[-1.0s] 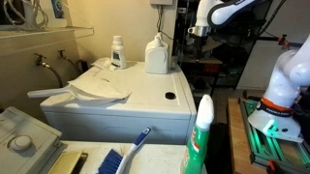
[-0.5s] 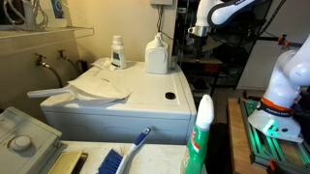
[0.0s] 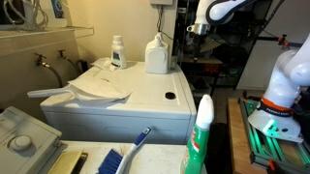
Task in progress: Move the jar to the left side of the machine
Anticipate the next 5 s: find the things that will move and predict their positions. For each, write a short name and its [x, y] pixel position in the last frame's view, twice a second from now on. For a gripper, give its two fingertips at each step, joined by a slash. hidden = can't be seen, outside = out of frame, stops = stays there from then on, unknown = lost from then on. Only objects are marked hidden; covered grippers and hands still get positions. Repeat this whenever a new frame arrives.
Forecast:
small clear glass jar: [174, 62] [174, 62] [174, 62] [174, 62] [174, 62] [174, 62] [175, 60] [177, 58] [184, 54] [179, 55] [176, 55]
gripper: [195, 59]/[195, 63] [180, 50]/[180, 54] [174, 50]/[173, 55] [174, 52]/[174, 57] [175, 55]/[175, 61] [175, 59]/[174, 64] [174, 61]/[174, 64] [176, 57]/[175, 60] [183, 52]/[185, 55] [179, 52]/[183, 55] [174, 53]/[179, 57]

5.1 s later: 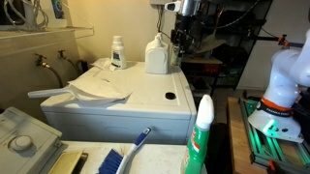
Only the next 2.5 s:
small clear glass jar: [176, 56] [165, 57] [146, 59] [137, 62] [129, 68] [124, 73]
gripper: [174, 53]/[179, 57] [166, 55]/[170, 60] [142, 55]/[145, 60] [138, 59]/[138, 64] [129, 68]/[125, 72] [127, 70]/[122, 74]

